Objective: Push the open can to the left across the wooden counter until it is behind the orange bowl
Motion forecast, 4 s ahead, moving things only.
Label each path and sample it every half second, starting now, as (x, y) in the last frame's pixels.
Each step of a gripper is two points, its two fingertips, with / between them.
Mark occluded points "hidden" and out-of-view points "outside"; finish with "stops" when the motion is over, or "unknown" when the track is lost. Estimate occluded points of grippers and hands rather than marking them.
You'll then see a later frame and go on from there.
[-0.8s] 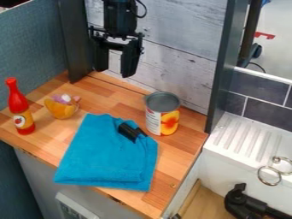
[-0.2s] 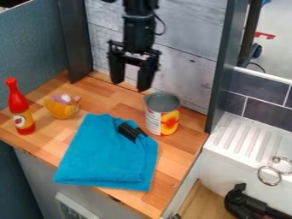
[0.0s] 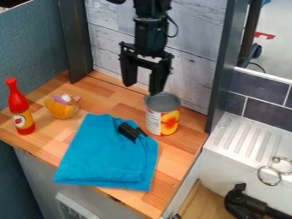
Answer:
open peach can: (162, 113) (162, 113) (162, 113) (162, 113) (160, 113) (141, 105) (114, 94) (81, 89) (71, 87)
black robot gripper: (130, 85)/(156, 94) (161, 91)/(186, 99) (178, 105)/(203, 113) (180, 121)/(205, 130) (177, 122)/(201, 131) (157, 116)/(179, 125) (127, 106)/(147, 114) (91, 103)/(112, 109) (76, 96)/(98, 99)

